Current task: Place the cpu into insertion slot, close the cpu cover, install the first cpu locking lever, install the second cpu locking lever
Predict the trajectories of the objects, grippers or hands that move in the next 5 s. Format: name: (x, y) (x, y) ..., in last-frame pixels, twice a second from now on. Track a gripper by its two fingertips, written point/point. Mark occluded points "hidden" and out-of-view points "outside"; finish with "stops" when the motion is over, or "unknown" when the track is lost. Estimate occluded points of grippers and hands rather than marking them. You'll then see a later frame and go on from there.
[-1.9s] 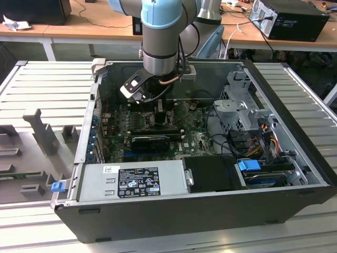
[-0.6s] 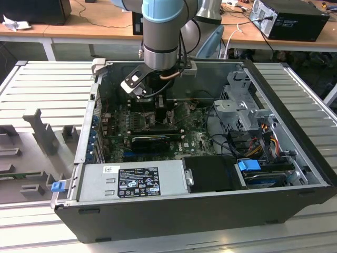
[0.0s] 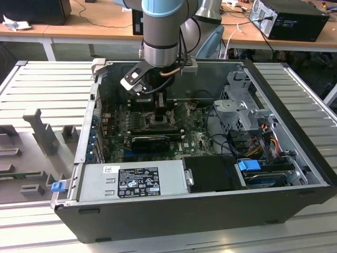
gripper: (159, 122)/(158, 114) (159, 120)/(158, 117) (159, 118)/(159, 117) (159, 116)/(159, 116) (161, 116)/(161, 115) (161, 115)/(161, 115) (161, 114)/(161, 114) (162, 111)/(162, 110) (162, 107)/(162, 107) (163, 106)/(163, 106) (167, 106)/(167, 105)

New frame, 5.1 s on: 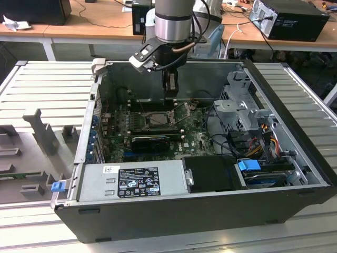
gripper: (168, 106)/(168, 105) (180, 105)/(180, 105) (183, 106)/(183, 106) (183, 107)/(183, 107) (183, 107)/(183, 107) (185, 108)/(185, 108) (187, 108)/(187, 108) (191, 108)/(191, 108) (197, 111)/(197, 111) (195, 112)/(195, 112) (193, 112)/(193, 112)

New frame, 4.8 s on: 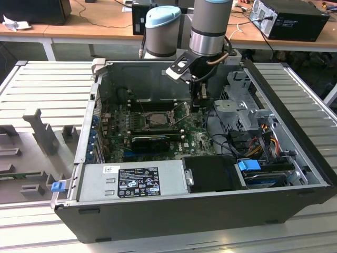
metal CPU socket cover: (180, 113) (180, 113) (179, 112) (179, 112) (177, 111) (175, 111) (171, 112) (167, 114) (164, 115) (160, 117) (159, 120)
gripper: (194, 112)/(194, 112) (192, 112)/(192, 112) (192, 112)/(192, 112) (191, 112)/(191, 112) (189, 112)/(189, 112) (185, 112)/(185, 112) (182, 112)/(181, 112) (176, 113)/(176, 112) (168, 113)/(168, 113) (163, 116)/(162, 115) (161, 118)/(161, 118)

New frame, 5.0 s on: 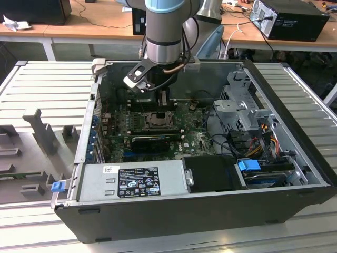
gripper: (161, 118)/(161, 118) (160, 118)/(160, 118) (160, 118)/(160, 117) (160, 117)/(160, 117) (160, 114)/(160, 114) (160, 113)/(160, 113) (160, 110)/(160, 110) (161, 107)/(161, 107) (161, 103)/(161, 103) stops

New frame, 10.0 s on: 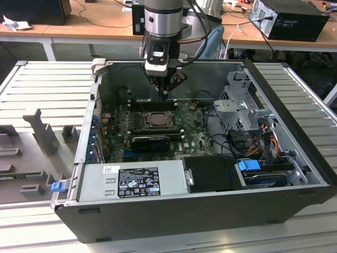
gripper: (163, 100)/(163, 100) (163, 100)/(163, 100) (163, 100)/(163, 100) (162, 100)/(162, 100) (162, 100)/(162, 100) (162, 100)/(162, 100) (162, 100)/(162, 100) (162, 99)/(162, 99) (162, 99)/(162, 99) (160, 99)/(160, 99) (156, 99)/(156, 99)

